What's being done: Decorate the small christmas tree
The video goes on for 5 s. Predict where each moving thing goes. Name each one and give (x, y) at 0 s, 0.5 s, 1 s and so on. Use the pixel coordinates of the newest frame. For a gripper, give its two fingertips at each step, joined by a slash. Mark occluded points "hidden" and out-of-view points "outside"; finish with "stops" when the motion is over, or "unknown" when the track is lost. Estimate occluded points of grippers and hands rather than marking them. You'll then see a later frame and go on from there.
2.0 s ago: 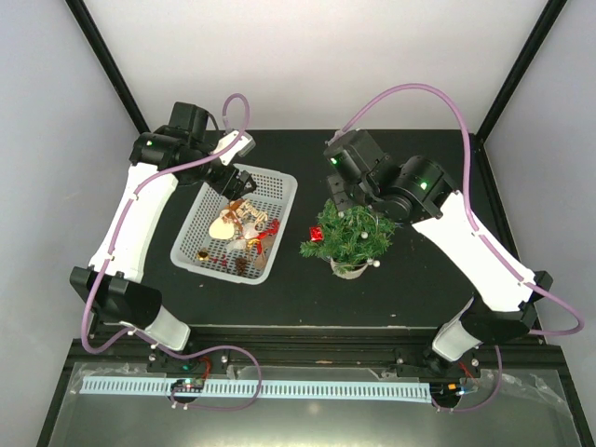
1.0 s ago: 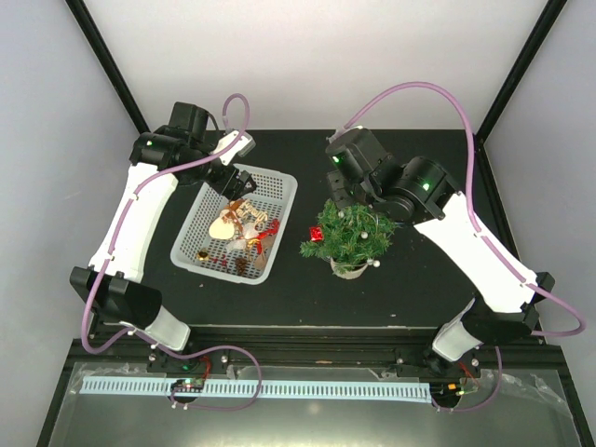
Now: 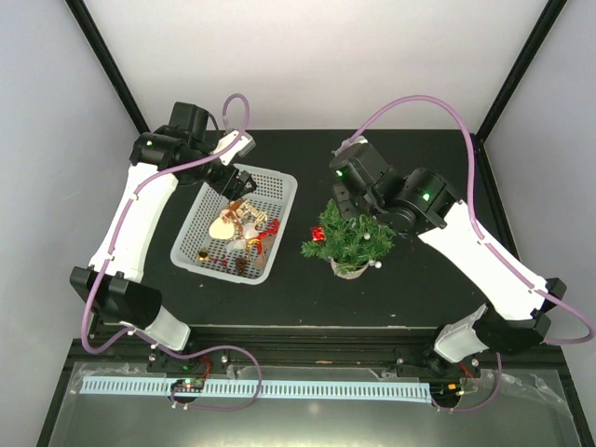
robot's left gripper: (235, 171)/(256, 188) (235, 172)/(256, 188) (236, 172)/(257, 189) (236, 173)/(256, 190) (234, 193)/(250, 205) (220, 208)/(233, 216) (218, 212)/(231, 221) (223, 213)/(232, 220) (225, 220)/(228, 222) (227, 219)/(227, 219) (224, 208)/(224, 208)
robot's right gripper: (350, 186)/(350, 186) (348, 186)/(355, 184) (346, 187)/(360, 183) (351, 188)/(372, 182) (381, 193)/(403, 190) (380, 219)/(401, 217) (379, 228)/(399, 227) (379, 228)/(399, 227) (375, 229)/(395, 226) stops

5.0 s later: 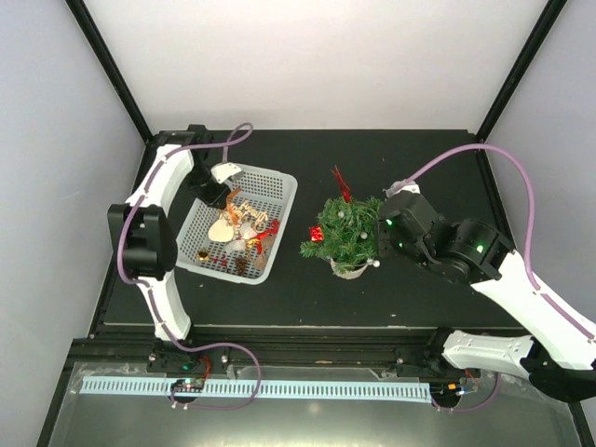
orange ribbon bow: (231, 204) (244, 189) (273, 186) (277, 195) (276, 206) (280, 202) (289, 190) (320, 182) (370, 207) (379, 227) (376, 234)
gold berry sprig: (229, 216) (240, 207) (268, 210) (277, 219) (281, 226) (283, 222) (284, 219) (282, 221) (284, 220) (285, 217) (286, 215)
robot's left gripper: (224, 208)/(224, 208) (235, 193)/(235, 193) (261, 194)/(261, 194) (265, 203)/(265, 203) (267, 212)/(267, 212) (269, 210)/(269, 210) (270, 205)/(270, 205) (270, 210)/(270, 210) (273, 208)/(273, 208) (274, 205)/(274, 205) (275, 203)/(275, 203)
robot's right gripper: (374, 227)/(394, 225) (370, 220)/(389, 218) (323, 207)/(339, 200) (276, 204)/(291, 196) (270, 197)/(277, 193) (276, 190)/(276, 190) (287, 180)/(287, 180) (318, 155)/(318, 155) (383, 189)/(383, 189) (387, 214)/(387, 214) (379, 222)/(379, 222)

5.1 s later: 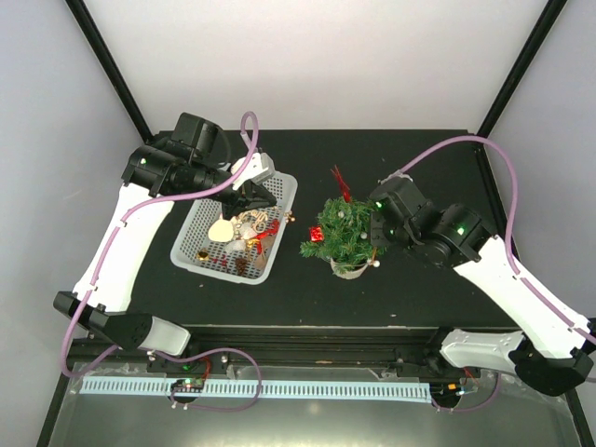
gold berry sprig: (286, 215) (286, 215) (286, 214) (286, 214) (287, 214) (287, 214) (295, 212) (316, 208) (331, 214) (335, 214) (337, 215)
robot's left gripper: (275, 203)/(275, 203) (275, 203)/(275, 203) (275, 202)/(275, 202) (276, 202)/(276, 202) (276, 202)/(276, 202) (276, 202)/(276, 202) (284, 202)/(284, 202) (310, 193)/(310, 193) (324, 201)/(324, 201) (332, 201)/(332, 202) (332, 199)/(333, 206)
robot's right gripper: (379, 221)/(379, 221) (367, 223)/(367, 223) (368, 225)/(370, 225) (368, 223)/(386, 222) (371, 228)/(371, 228) (368, 239)/(368, 239) (376, 214)/(376, 214) (386, 212)/(386, 212) (391, 217)/(392, 217) stops

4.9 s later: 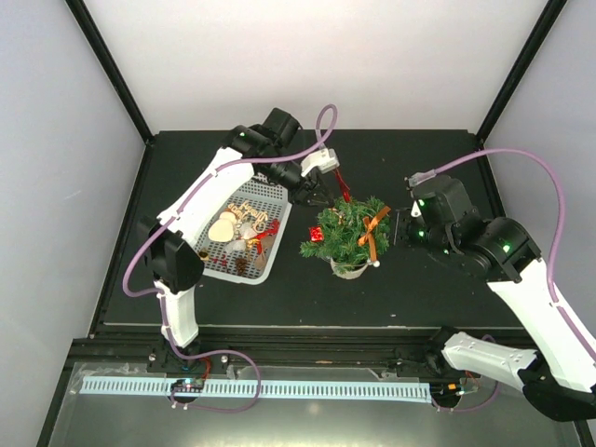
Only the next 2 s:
robot's left gripper: (332, 200)/(333, 206) (303, 196)/(309, 217) (253, 192)/(268, 222) (219, 226)/(236, 262) (218, 236)/(234, 272)
robot's right gripper: (392, 220)/(392, 220) (393, 220)/(407, 221) (398, 225)/(439, 227) (434, 256)/(474, 254) (436, 270)/(467, 270)

